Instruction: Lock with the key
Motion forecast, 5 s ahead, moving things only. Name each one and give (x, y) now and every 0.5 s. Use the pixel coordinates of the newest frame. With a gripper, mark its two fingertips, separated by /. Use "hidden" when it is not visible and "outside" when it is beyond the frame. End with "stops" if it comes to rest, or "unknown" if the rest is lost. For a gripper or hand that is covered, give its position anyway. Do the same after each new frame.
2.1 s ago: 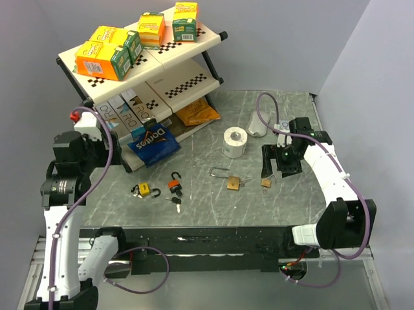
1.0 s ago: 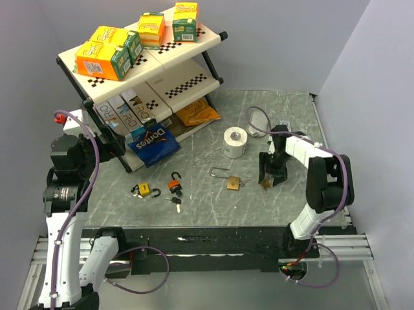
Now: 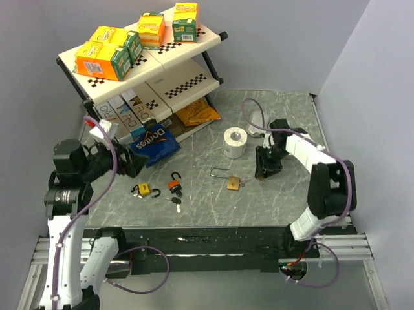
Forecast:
small brass padlock: (261, 177) (227, 188) (216, 200) (211, 204) (209, 208) (208, 201) (213, 182) (217, 176) stops
small silver key: hidden hidden hidden hidden hidden (217, 203) (223, 184) (228, 177) hidden hidden hidden
robot's left gripper: (129, 147)/(148, 156) (157, 161)/(163, 185) (193, 181)/(188, 203) (206, 196)/(202, 208) (205, 203)/(205, 203) (200, 197)/(200, 197) (206, 181)/(206, 181) (209, 177)/(209, 177) (210, 176)/(210, 176) (210, 177)/(210, 178) (206, 180)/(207, 184)
robot's right gripper: (256, 177)/(264, 177) (226, 189)/(227, 186) (220, 210)/(219, 205) (213, 216)/(211, 211) (213, 216)/(211, 211) (221, 172)/(224, 161) (229, 184)/(230, 165) (221, 192)/(219, 178) (218, 189)/(217, 180) (217, 184)/(217, 183) (217, 185)/(217, 182)

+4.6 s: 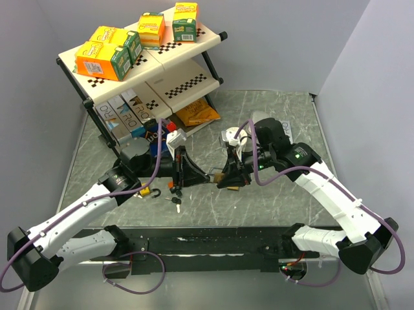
small brass padlock: (217, 178) (216, 178) (217, 178) (219, 180) (220, 184) (219, 183) (213, 182) (212, 182) (212, 182) (206, 177) (203, 175)
robot's left gripper: (209, 177)/(210, 179) (206, 180)/(207, 184) (209, 180)/(209, 180) (212, 182)/(212, 182) (217, 186)/(217, 186) (216, 186)/(216, 186) (205, 182)/(205, 182) (205, 182)/(205, 182) (205, 182)/(205, 182) (202, 180)/(202, 180) (197, 176)/(197, 176)
robot's right gripper: (217, 185)/(217, 183) (217, 185)/(217, 183) (217, 186)/(217, 183) (218, 187)/(218, 184) (219, 193)/(219, 191) (219, 193)/(219, 191) (229, 180)/(230, 167) (223, 184)/(222, 176) (220, 184)/(219, 181) (224, 184)/(224, 184) (256, 170)/(256, 170)

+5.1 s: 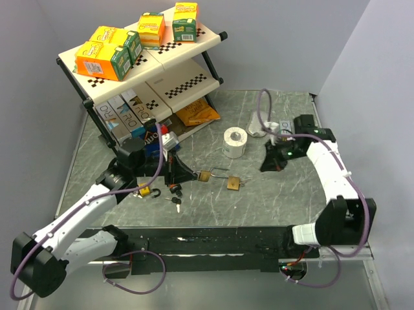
small brass padlock: (202, 176) (206, 185) (209, 185) (215, 182) (216, 180) hidden hidden hidden (283, 180) stops
robot's left gripper: (197, 176)/(197, 176) (201, 184)/(201, 184) (203, 186)/(203, 186) (210, 181)/(210, 181) (212, 179)/(212, 179) (212, 179)/(212, 179) (209, 177)/(215, 176) (194, 162)/(205, 168) (190, 155)/(201, 167) stops
robot's right gripper: (260, 169)/(260, 169) (294, 175)/(294, 175) (288, 176)/(298, 172) (248, 168)/(258, 147) (219, 194)/(220, 170) (215, 189)/(216, 170) (218, 180)/(219, 170) (265, 173)/(272, 169) (275, 180)/(283, 180) (277, 179)/(285, 179) (273, 178)/(288, 179)

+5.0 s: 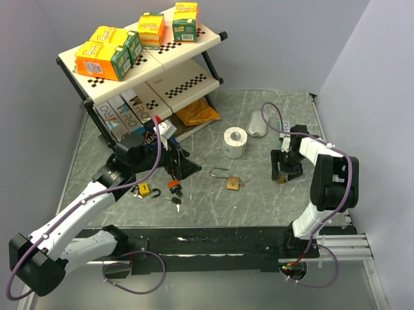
long-shackle brass padlock: (227, 180) (227, 180) (227, 180) (227, 180) (227, 180) (227, 179) (226, 178) (223, 180) (222, 188) (221, 192) (220, 191)
silver keys on ring: (244, 183) (244, 183) hidden (244, 183) (244, 183) (244, 182) (245, 181) hidden (238, 199) (235, 204) (235, 202)
robot's left gripper: (189, 154)/(201, 167) (192, 162)/(201, 175) (192, 168)/(197, 183) (191, 169)/(196, 184) (189, 168)/(195, 182) (187, 166)/(193, 178) (182, 164)/(188, 175) (180, 165)/(186, 183) (196, 176)/(197, 195) (203, 181)/(204, 192) (205, 189)/(205, 189)
robot's right gripper: (273, 178)/(288, 179) (252, 171)/(265, 160) (236, 185)/(240, 167) (234, 192)/(236, 174) (232, 190)/(235, 174) (232, 189)/(234, 174) (233, 189)/(235, 178) (233, 191)/(233, 179) (232, 199)/(230, 186) (231, 203)/(229, 190) (231, 203)/(228, 189)

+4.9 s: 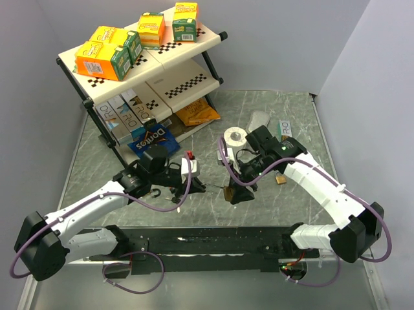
long-shackle brass padlock: (221, 192) (216, 185) (220, 181) (220, 179) (219, 179) (218, 181) (220, 189) (219, 191) (214, 184) stops
silver keys on ring: (235, 204) (235, 188) (239, 185) hidden hidden hidden hidden hidden (231, 189) stops
robot's left gripper: (205, 189)/(205, 189) (201, 187)/(201, 188) (205, 182)/(205, 182) (206, 180)/(206, 181) (204, 181)/(204, 181) (206, 184)/(206, 184) (212, 192)/(212, 192) (212, 194)/(212, 194) (201, 186)/(201, 186) stops
robot's right gripper: (231, 202)/(229, 189) (233, 197)/(233, 174) (230, 195)/(229, 174) (226, 188)/(225, 181) (225, 190)/(224, 186) (222, 192)/(221, 189) (222, 199)/(222, 196) (223, 203)/(223, 200) (230, 184)/(230, 172) (229, 187)/(228, 177) (231, 189)/(231, 184)

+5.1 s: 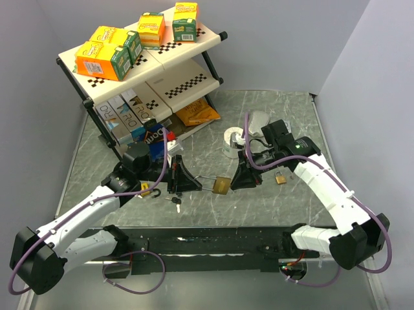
long-shackle brass padlock: (215, 185) (211, 178) (206, 166) (205, 167) (206, 170) (209, 183) (211, 184) (210, 181) hidden (229, 166) (240, 175)
silver keys on ring: (233, 191) (238, 192) (249, 190) (261, 182) (264, 177) (265, 178) hidden hidden hidden (265, 178) (265, 178)
robot's left gripper: (202, 187)/(202, 187) (199, 184)/(199, 184) (193, 169)/(193, 169) (193, 170)/(193, 170) (193, 171)/(193, 171) (196, 182)/(196, 182) (203, 184)/(203, 184) (204, 183)/(204, 183) (205, 179)/(205, 179) (192, 163)/(197, 167) (190, 159)/(196, 162)
robot's right gripper: (231, 188)/(231, 185) (232, 188)/(232, 188) (251, 186)/(251, 186) (263, 180)/(263, 180) (263, 174)/(265, 172) (252, 168)/(264, 157) (221, 191)/(224, 167) (214, 191)/(216, 171) (214, 187)/(216, 172) (231, 178)/(240, 169) (238, 184)/(250, 182)

